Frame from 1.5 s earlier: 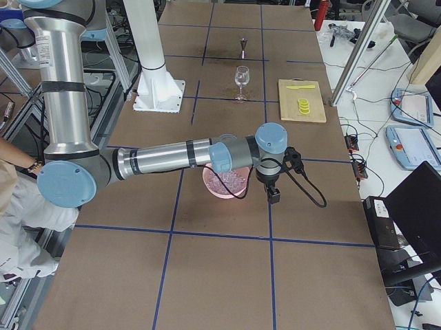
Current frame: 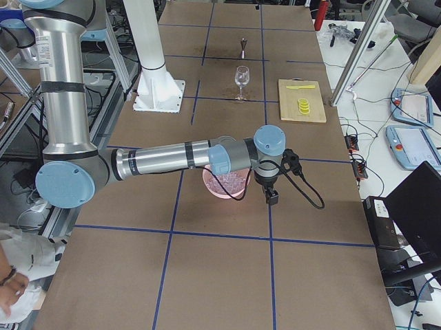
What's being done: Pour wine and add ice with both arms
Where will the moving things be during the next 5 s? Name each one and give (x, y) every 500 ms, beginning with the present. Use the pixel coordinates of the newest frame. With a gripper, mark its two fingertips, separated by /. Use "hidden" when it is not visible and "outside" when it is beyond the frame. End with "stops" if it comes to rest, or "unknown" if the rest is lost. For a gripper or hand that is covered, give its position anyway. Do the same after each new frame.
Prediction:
robot's left gripper: (262, 5)/(257, 11) (253, 17)/(249, 22) (239, 31)/(237, 38) (230, 35)/(229, 42) (228, 38)/(229, 45) (234, 43)/(234, 50) (236, 47)/(237, 54) (239, 47)/(240, 55) (242, 46)/(243, 53) stops
robot's right gripper: (259, 181)/(269, 201) (256, 178)/(267, 197) (256, 176)/(268, 195) (256, 175)/(268, 194) (254, 173)/(266, 193) stops

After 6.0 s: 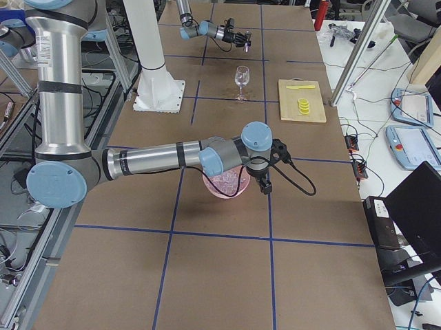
steel jigger: (247, 42) (247, 46) (245, 50) (243, 54) (242, 55) (242, 56) (242, 57) (243, 56) (246, 55) stops
robot's left gripper: (250, 45)/(250, 47) (251, 44)/(250, 46) (249, 56)/(247, 58) (247, 59)/(245, 61) (248, 62)/(246, 65) (247, 66)/(245, 68) (246, 65)/(244, 68) (248, 62)/(245, 65) (252, 60)/(249, 63) (253, 60)/(251, 63) (255, 58)/(253, 61)
robot's right gripper: (252, 171)/(263, 190) (251, 169)/(262, 188) (246, 171)/(255, 191) (236, 180)/(243, 202) (231, 180)/(236, 203) (230, 180)/(233, 203) (230, 180)/(233, 203) (230, 180)/(233, 204) (229, 180)/(232, 203) stops

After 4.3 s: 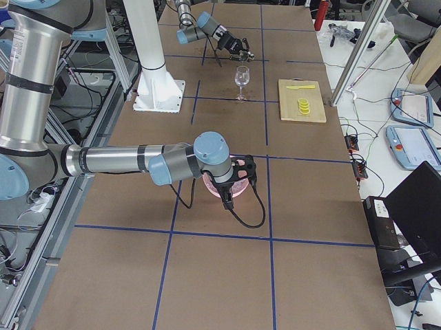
steel jigger: (247, 55) (248, 54) (250, 53) (252, 52) (253, 49) (253, 47) (251, 42) (247, 36) (243, 32) (238, 35) (234, 37)
robot's left gripper: (253, 60)/(250, 63) (254, 58)/(252, 61) (256, 57)/(254, 60) (259, 55)/(257, 57) (259, 55)/(258, 58) (260, 51)/(259, 54) (260, 46)/(258, 50) (253, 40)/(251, 43) (246, 35)/(245, 37) (241, 38)/(240, 40) (237, 43)/(236, 44)
robot's right gripper: (228, 180)/(231, 203) (227, 180)/(230, 203) (226, 180)/(229, 204) (225, 180)/(227, 204) (224, 180)/(227, 204) (224, 180)/(227, 204) (224, 181)/(227, 205) (225, 180)/(228, 204) (227, 175)/(231, 198) (227, 169)/(232, 193) (228, 167)/(233, 190)

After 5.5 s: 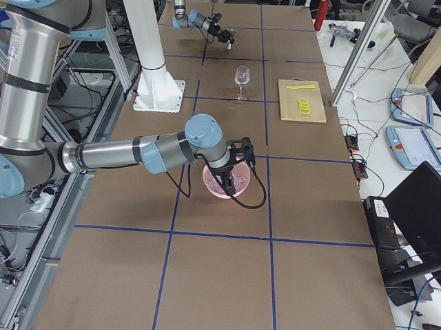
robot's left gripper: (234, 44)/(233, 45) (231, 45)/(230, 46) (231, 45)/(230, 47) (231, 45)/(229, 48) (230, 45)/(228, 48) (228, 41)/(223, 48) (224, 36)/(217, 42) (226, 22)/(218, 29) (240, 12)/(232, 20) (260, 1)/(254, 9) outside/(264, 4)
robot's right gripper: (228, 167)/(233, 190) (227, 168)/(232, 191) (227, 168)/(231, 191) (227, 168)/(231, 191) (227, 168)/(232, 191) (227, 168)/(231, 191) (226, 168)/(231, 191) (226, 167)/(231, 191) (227, 166)/(231, 189) (229, 153)/(231, 176) (225, 148)/(226, 169)

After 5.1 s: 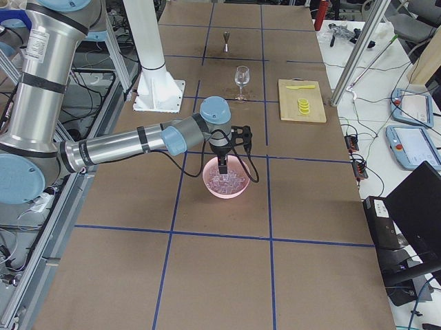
clear ice cube: (227, 181) (227, 181) (227, 181) (227, 181) (227, 179) (231, 150) (237, 118) (240, 91) (239, 71) stops
robot's left gripper: outside/(263, 5) (263, 1)/(259, 7) (263, 2)/(259, 7) (263, 1)/(259, 6) (263, 1)/(259, 6) (263, 1)/(259, 6) (260, 2)/(256, 7) (255, 4)/(252, 8) (250, 6)/(247, 11) stops
robot's right gripper: (224, 151)/(225, 171) (222, 164)/(223, 182) (224, 166)/(225, 182) (224, 167)/(225, 181) (224, 172)/(225, 181) (229, 163)/(230, 168) (243, 120)/(244, 125) (239, 81)/(238, 85) (241, 68)/(240, 72) stops

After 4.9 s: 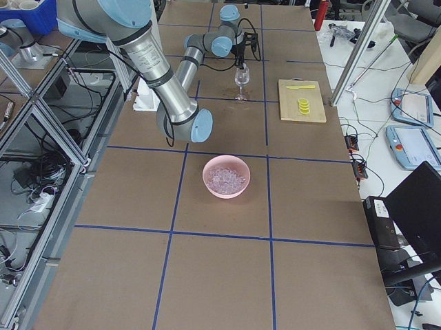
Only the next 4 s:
clear ice cube: (241, 69) (242, 72) (242, 76) (242, 79) stops
robot's left gripper: (247, 6)/(246, 11) (247, 6)/(246, 11) (248, 6)/(246, 11) (248, 6)/(247, 11) (247, 2)/(247, 7) outside outside outside outside/(248, 1)
robot's right gripper: (242, 66)/(242, 70) (245, 65)/(243, 72) (252, 64)/(249, 79) (262, 100)/(264, 115) (266, 146)/(272, 163) (262, 185)/(270, 204) (246, 207)/(252, 229) (256, 198)/(261, 220) (258, 195)/(262, 217)

